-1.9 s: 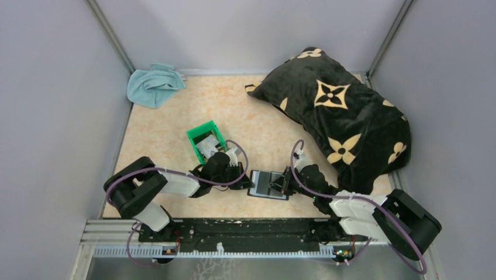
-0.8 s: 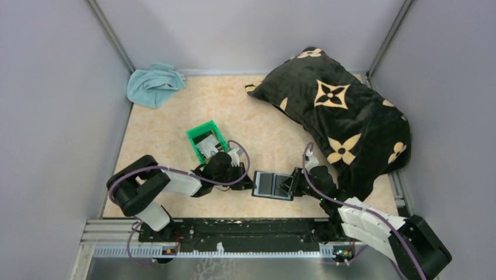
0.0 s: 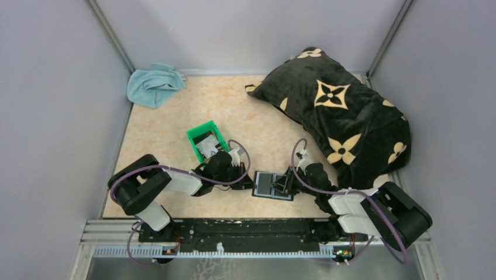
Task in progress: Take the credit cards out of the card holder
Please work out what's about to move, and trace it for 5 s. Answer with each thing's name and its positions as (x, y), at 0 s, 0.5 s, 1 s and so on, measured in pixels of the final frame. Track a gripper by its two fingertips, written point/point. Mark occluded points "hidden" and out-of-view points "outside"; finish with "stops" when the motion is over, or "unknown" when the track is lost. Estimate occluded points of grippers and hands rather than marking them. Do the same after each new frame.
black credit card: (264, 183) (264, 183) (263, 183) (263, 183) (264, 182) (267, 183) (268, 183) (270, 183) (272, 183) (281, 179) (277, 181)
robot's left gripper: (256, 186)/(256, 186) (256, 186)/(256, 186) (256, 186)/(256, 186) (257, 186)/(257, 186) (257, 186)/(257, 186) (257, 186)/(257, 186) (258, 186)/(258, 186) (258, 186)/(258, 186) (258, 186)/(258, 186) (258, 186)/(259, 186) (256, 169)/(262, 172)
robot's right gripper: (271, 184)/(273, 185) (270, 184)/(272, 184) (268, 183)/(270, 183) (267, 183)/(269, 183) (266, 184)/(268, 184) (270, 184)/(272, 184) (268, 186)/(270, 186) (272, 183)/(273, 183) (275, 185)/(275, 185) (284, 182)/(284, 182) (283, 180)/(283, 180)

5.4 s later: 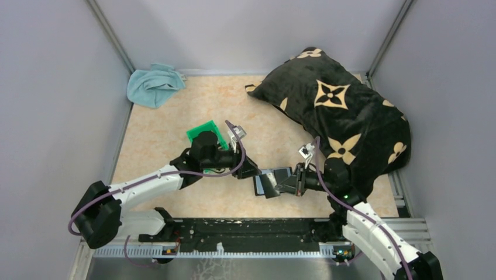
black credit card: (270, 185) (267, 189) (266, 190) (265, 185) (264, 177) (262, 181) (259, 188) (257, 193) (257, 188) (257, 179) (256, 181)
robot's left gripper: (257, 166)/(262, 173) (260, 179)/(260, 185) (261, 185)/(261, 185) (260, 180)/(260, 180) (258, 172)/(258, 172) (257, 173)/(257, 175) (256, 178)/(255, 181) (255, 182)/(255, 183) (254, 179)/(254, 179) (250, 169)/(250, 169) (251, 169)/(251, 172)
robot's right gripper: (275, 186)/(275, 186) (272, 190)/(272, 190) (271, 191)/(271, 191) (271, 186)/(272, 184) (271, 183)/(272, 181) (271, 182)/(271, 182) (268, 192)/(268, 192) (266, 199)/(266, 199) (266, 191)/(267, 187) (265, 185)/(266, 182) (264, 185)/(264, 185)

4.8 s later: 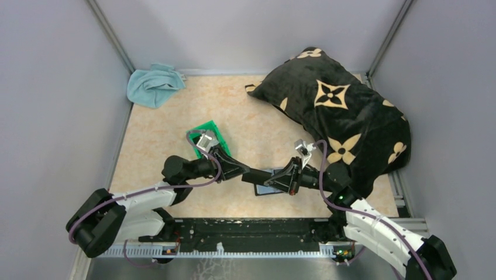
black credit card: (257, 177) (256, 187) (255, 192) (255, 197) (255, 193) (255, 190) (244, 174) (213, 152) stops
robot's left gripper: (250, 168)/(250, 168) (254, 171)/(253, 176) (255, 184)/(254, 190) (256, 185)/(255, 190) (255, 190)/(255, 190) (255, 182)/(255, 182) (244, 168)/(244, 168) (210, 146)/(210, 146) (204, 142)/(204, 142) (197, 139)/(207, 132) (245, 161)/(246, 161)
robot's right gripper: (264, 182)/(264, 182) (264, 191)/(264, 191) (265, 196)/(265, 196) (264, 199)/(264, 199) (263, 198)/(263, 198) (263, 192)/(263, 191) (268, 178)/(273, 173) (268, 180)/(274, 176) (267, 179)/(273, 175) (269, 177)/(274, 174) (289, 175)/(289, 175)

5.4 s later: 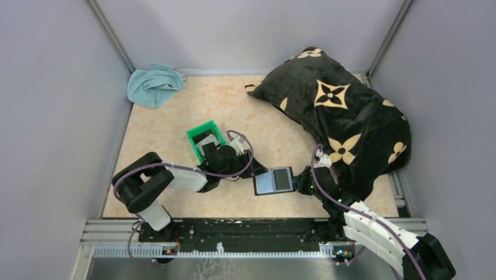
black credit card: (282, 179) (280, 179) (279, 179) (279, 179) (279, 179) (279, 179) (277, 181) (272, 180) (271, 181) stops
robot's left gripper: (264, 171)/(268, 170) (270, 178)/(274, 177) (271, 181)/(276, 180) (273, 180)/(278, 179) (276, 182)/(279, 181) (280, 183)/(283, 181) (277, 184)/(280, 183) (269, 185)/(271, 185) (270, 186)/(271, 185) (270, 187)/(272, 186) (264, 187)/(265, 186)
robot's right gripper: (293, 180)/(294, 181) (291, 181)/(292, 181) (291, 182)/(291, 182) (291, 182)/(291, 182) (290, 182)/(290, 182) (290, 181)/(290, 181) (290, 181)/(290, 181) (290, 181)/(290, 181) (283, 179)/(283, 179) stops

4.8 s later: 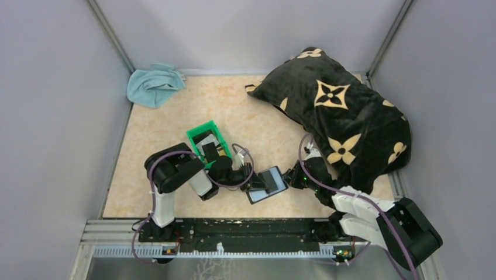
black credit card: (269, 181) (268, 180) (266, 179) (262, 175) (258, 169) (249, 181) (248, 182) (248, 180) (249, 178) stops
robot's left gripper: (268, 187)/(269, 186) (263, 185)/(263, 185) (266, 181)/(266, 181) (253, 178)/(253, 178) (252, 167)/(252, 167) (257, 154)/(257, 154) (241, 166)/(241, 166) (240, 184)/(240, 184) (245, 185)/(245, 185) stops
robot's right gripper: (283, 177)/(283, 177) (284, 176)/(284, 176) (284, 176)/(284, 176) (285, 176)/(285, 176) (272, 167)/(275, 167) (266, 163)/(271, 160) (268, 170)/(270, 170) (265, 169)/(268, 168) (259, 171)/(264, 171) (256, 172)/(261, 172) (252, 177)/(252, 177)

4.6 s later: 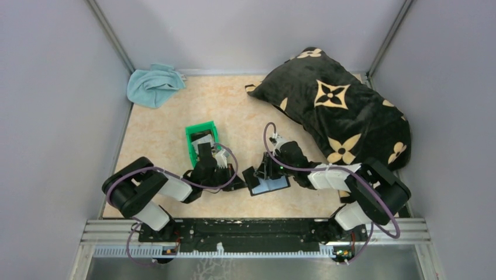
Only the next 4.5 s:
black credit card: (251, 177) (251, 176) (252, 193) (254, 199) (254, 201) (253, 196) (235, 159) (216, 149) (206, 143) (207, 142)
robot's left gripper: (247, 185)/(247, 185) (246, 185)/(247, 185) (249, 173)/(252, 178) (252, 182)/(252, 190) (252, 189)/(251, 192) (252, 192)/(252, 192) (231, 153)/(231, 153) (201, 138)/(201, 138) (200, 140)/(200, 140) (197, 142)/(206, 137)
robot's right gripper: (254, 174)/(259, 173) (253, 176)/(253, 176) (256, 190)/(256, 190) (256, 199)/(256, 199) (256, 199)/(256, 199) (255, 195)/(255, 195) (264, 164)/(266, 162) (265, 170)/(267, 169) (266, 171)/(267, 171) (266, 174)/(267, 173)

